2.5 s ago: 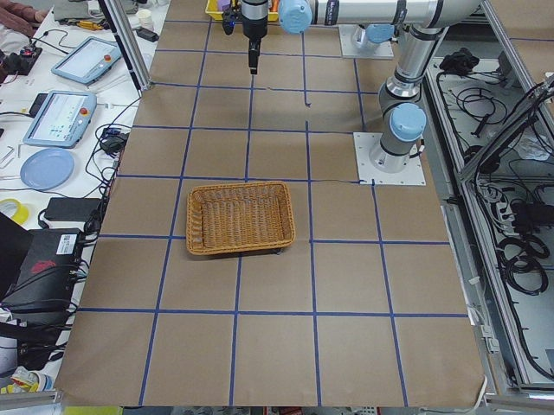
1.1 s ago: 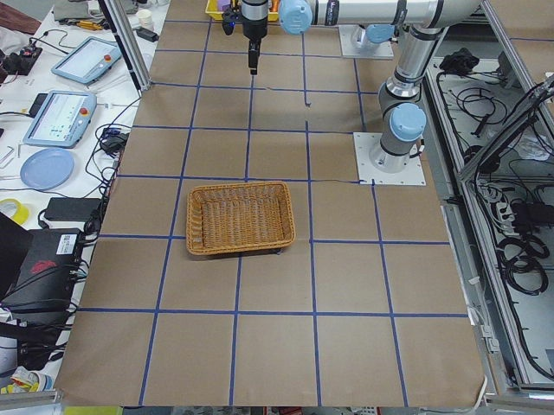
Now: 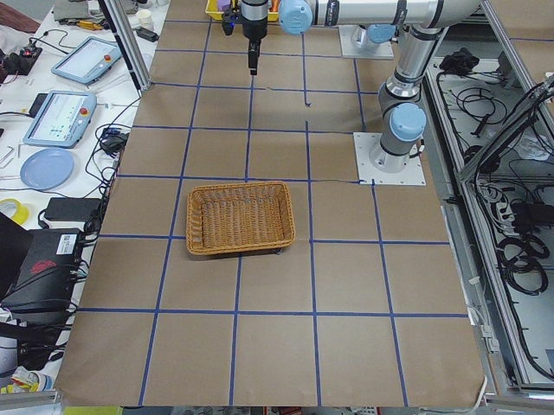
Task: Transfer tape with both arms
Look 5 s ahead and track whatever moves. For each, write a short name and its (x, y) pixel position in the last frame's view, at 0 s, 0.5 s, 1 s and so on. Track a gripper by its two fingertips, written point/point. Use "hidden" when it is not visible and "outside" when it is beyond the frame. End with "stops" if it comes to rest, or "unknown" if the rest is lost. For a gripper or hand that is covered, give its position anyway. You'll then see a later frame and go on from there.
robot's right gripper: outside outside outside outside outside outside outside outside outside (230, 1)/outside (221, 42)/(220, 39)

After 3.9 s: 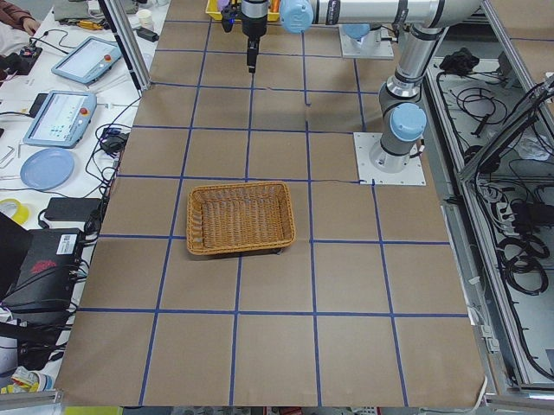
yellow tape roll: hidden hidden (222, 48) (220, 56) (216, 68) (212, 80) stops
robot's left gripper: (252, 74)/(254, 56) (252, 74)/(254, 56) (252, 74)/(254, 57) (252, 74)/(254, 57) (252, 75)/(254, 57) (252, 74)/(254, 57) (252, 74)/(254, 57) (252, 73)/(254, 56) (245, 70)/(247, 53) (225, 79)/(226, 61) (215, 81)/(216, 65)
robot's right gripper: outside outside (222, 37)/(221, 34) (205, 54)/(204, 51) (207, 70)/(206, 67) (211, 76)/(210, 73) (210, 65)/(207, 55) (224, 23)/(223, 10) outside outside outside

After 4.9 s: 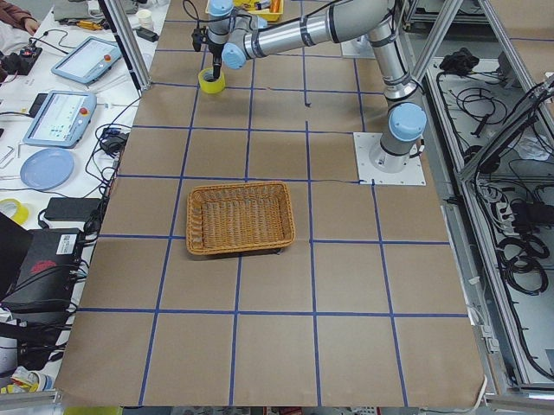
yellow tape roll: (212, 80) (213, 80) (213, 80) (214, 86) (213, 99) (217, 122) (232, 173) (241, 200) (243, 211) (242, 216) (241, 217)
robot's left gripper: (216, 80)/(217, 63) (211, 88)/(212, 72) (213, 91)/(213, 81) (214, 89)/(214, 85) (212, 96)/(213, 92) (210, 133)/(211, 128) (226, 188)/(228, 183) (238, 220)/(240, 214) (234, 224)/(237, 212) (219, 192)/(228, 169) (229, 110)/(234, 90)

